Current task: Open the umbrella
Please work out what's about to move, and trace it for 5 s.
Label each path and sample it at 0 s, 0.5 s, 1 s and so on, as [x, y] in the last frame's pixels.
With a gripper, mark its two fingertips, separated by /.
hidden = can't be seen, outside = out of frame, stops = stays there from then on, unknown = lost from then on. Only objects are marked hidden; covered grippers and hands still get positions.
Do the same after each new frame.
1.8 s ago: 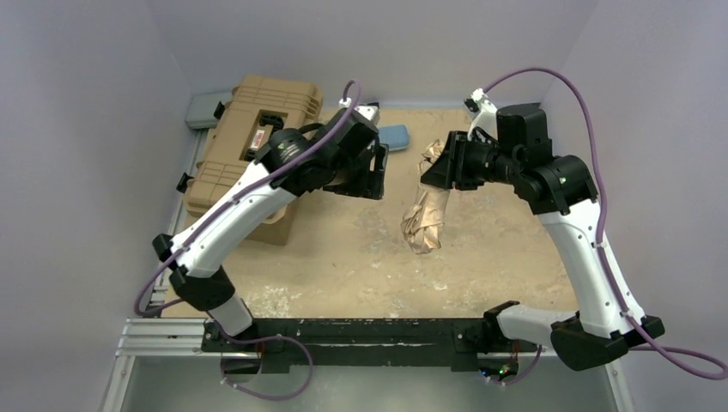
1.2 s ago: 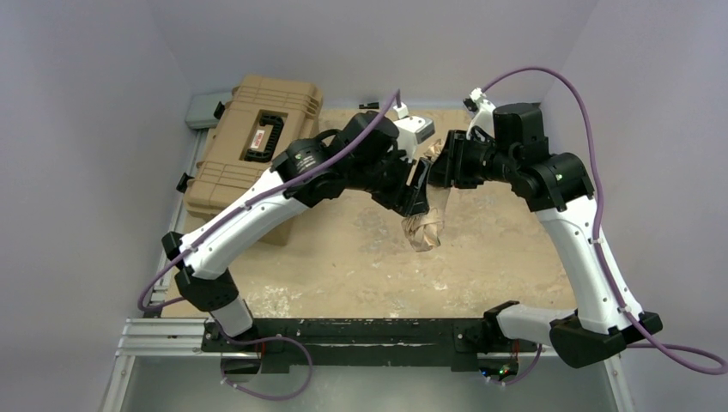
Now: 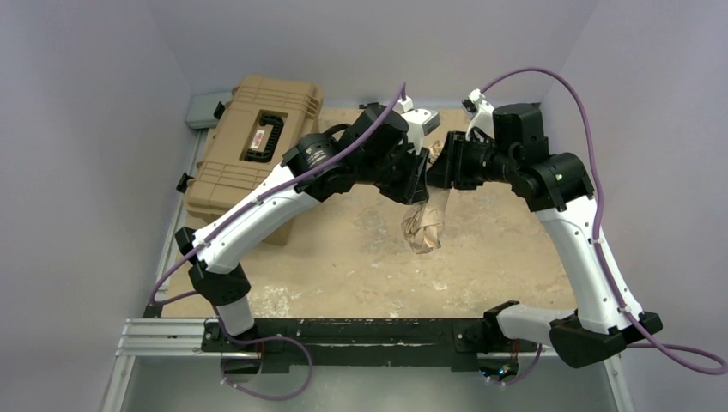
beige and black folding umbrella: [427, 199] [428, 195] [428, 188] [414, 189] [412, 186] [413, 196] [407, 215] [393, 233] [390, 233] [391, 233] [397, 232]
robot's left gripper: [423, 194]/[427, 197] [420, 192]/[420, 192] [422, 184]/[423, 184] [342, 202]/[342, 202] [332, 192]/[364, 191] [304, 203]/[337, 199] [296, 225]/[328, 222] [291, 230]/[322, 227] [307, 224]/[337, 222] [297, 232]/[326, 229] [308, 230]/[336, 227]
robot's right gripper: [425, 178]/[434, 178] [424, 176]/[433, 176] [426, 167]/[435, 166] [424, 163]/[432, 162] [422, 164]/[429, 162] [421, 198]/[429, 195] [407, 192]/[415, 187] [391, 229]/[416, 200] [395, 186]/[402, 184] [405, 244]/[411, 243] [399, 220]/[408, 219]

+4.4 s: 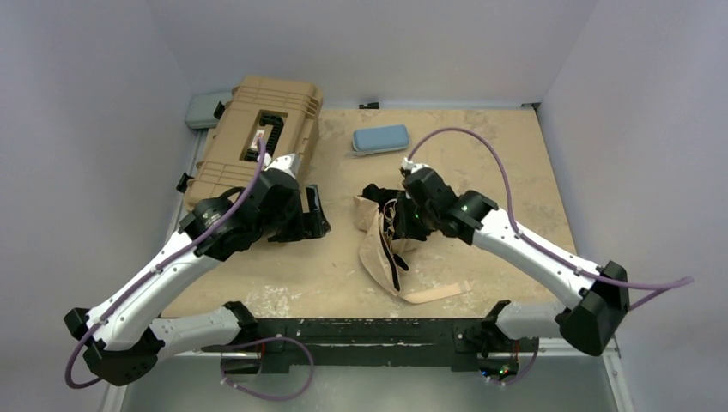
beige and black folding umbrella: [390, 233] [396, 232] [403, 231] [407, 237] [407, 239] [427, 272] [430, 277] [411, 248] [402, 236] [398, 230] [398, 230]
robot's left gripper: [299, 229]/[328, 226] [306, 232]/[334, 229] [299, 233]/[327, 229] [299, 237]/[327, 233] [328, 214]/[358, 212] [310, 234]/[338, 230] [320, 231]/[348, 228] [314, 233]/[342, 230] [324, 227]/[352, 228] [348, 244]/[371, 250] [381, 258]/[404, 267]
robot's right gripper: [397, 230]/[403, 229] [404, 238]/[412, 237] [409, 246]/[416, 245] [399, 255]/[416, 251] [377, 195]/[403, 192] [411, 277]/[433, 274] [414, 278]/[434, 275] [390, 221]/[392, 221] [367, 185]/[399, 201] [406, 181]/[438, 192] [446, 213]/[477, 225]

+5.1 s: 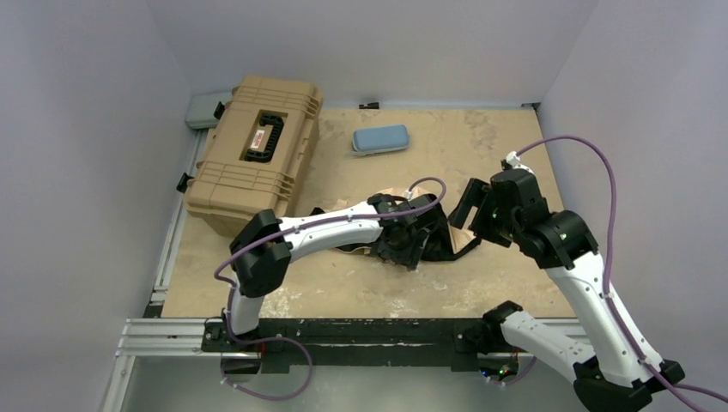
beige and black folding umbrella: [398, 230] [397, 228] [397, 230] [398, 234] [390, 240] [353, 256] [341, 264] [358, 264] [397, 276] [400, 251] [400, 254]
robot's left gripper: [386, 259]/[408, 268] [399, 260]/[412, 265] [392, 269]/[393, 269] [391, 277]/[391, 277] [393, 280]/[393, 280] [385, 281]/[385, 281] [382, 286]/[382, 286] [389, 296]/[389, 296] [398, 210]/[399, 210] [412, 187]/[412, 187] [423, 194]/[424, 194]
robot's right gripper: [450, 217]/[480, 228] [449, 222]/[479, 231] [445, 222]/[475, 229] [410, 243]/[435, 256] [396, 252]/[413, 267] [372, 250]/[382, 256] [365, 242]/[366, 242] [418, 180]/[418, 181] [426, 130]/[432, 136] [426, 140]/[441, 156] [396, 206]/[412, 223]

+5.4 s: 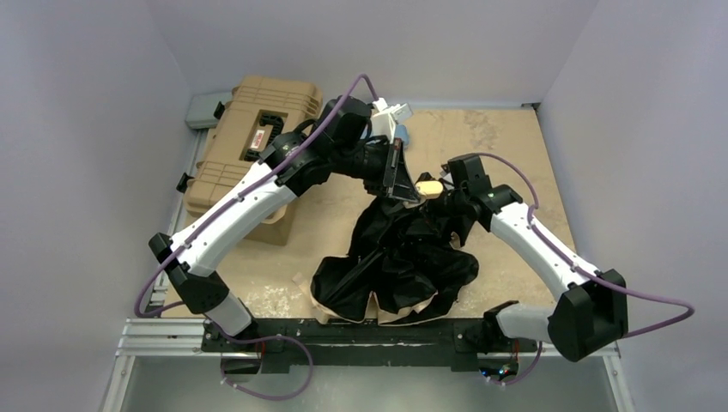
beige and black folding umbrella: [399, 257] [399, 257] [406, 246] [407, 247] [395, 248] [407, 217] [418, 212] [410, 222] [401, 234] [400, 215] [400, 175]
robot's left gripper: [419, 197]/[419, 197] [413, 198]/[413, 198] [431, 165]/[432, 165] [438, 154]/[439, 155] [439, 140]/[439, 140] [426, 91]/[426, 91] [392, 107]/[392, 107] [380, 162]/[380, 162] [379, 162]/[379, 162] [391, 142]/[391, 142] [402, 121]/[403, 121]
robot's right gripper: [391, 215]/[407, 231] [410, 215]/[427, 230] [409, 198]/[426, 213] [407, 217]/[422, 232] [392, 222]/[408, 237] [403, 196]/[422, 211] [429, 186]/[450, 188] [400, 206]/[415, 229] [390, 206]/[404, 231] [398, 203]/[407, 206] [370, 207]/[383, 208]

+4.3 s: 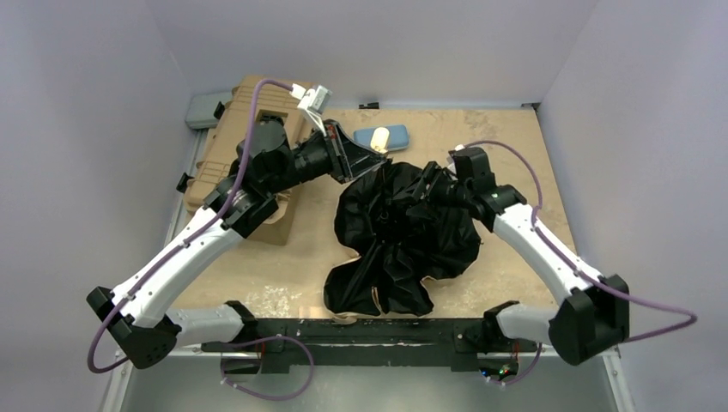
beige and black folding umbrella: [400, 234] [400, 194] [400, 153] [398, 142] [390, 162] [391, 165] [391, 165] [391, 165] [415, 165] [457, 168] [453, 157]
blue rectangular case: [380, 139] hidden hidden hidden [384, 123] stops
robot's left gripper: [384, 155]/[384, 155] [400, 128]/[400, 128] [401, 120]/[402, 120] [372, 237]/[376, 238] [350, 255]/[378, 256] [360, 243]/[385, 247] [366, 245]/[384, 248] [381, 229]/[383, 230] [393, 221]/[394, 221] [415, 204]/[416, 204] [420, 214]/[421, 214]
robot's right gripper: [395, 199]/[407, 211] [379, 213]/[389, 214] [378, 180]/[393, 184] [395, 149]/[412, 157] [404, 200]/[422, 207] [414, 199]/[434, 205] [422, 206]/[444, 212] [431, 206]/[453, 212] [429, 199]/[449, 206] [414, 174]/[433, 188] [413, 161]/[414, 163]

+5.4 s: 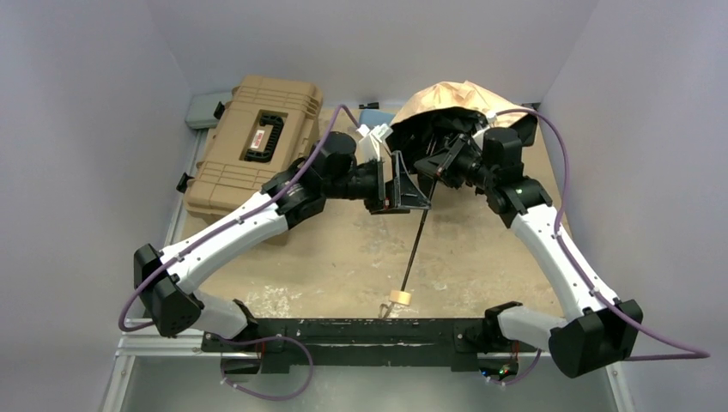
beige and black folding umbrella: [455, 148] [460, 148] [455, 151] [441, 159] [442, 136] [432, 98] [484, 138] [479, 134] [475, 132] [464, 127] [453, 112]
robot's left gripper: [410, 209]/[429, 205] [429, 208]/[445, 206] [445, 205]/[446, 205] [434, 209]/[435, 209] [446, 176]/[446, 175] [433, 155]/[433, 154] [487, 165]/[487, 164] [481, 175]/[482, 174] [470, 185]/[471, 184] [470, 184]/[471, 183] [460, 168]/[461, 168]
robot's right gripper: [417, 164]/[418, 165] [420, 160]/[422, 162] [418, 162]/[420, 164] [414, 146]/[440, 159] [426, 159]/[445, 169] [448, 150]/[469, 161] [459, 139]/[480, 153] [454, 131]/[470, 146] [454, 132]/[469, 144] [451, 123]/[453, 126] [450, 101]/[453, 104]

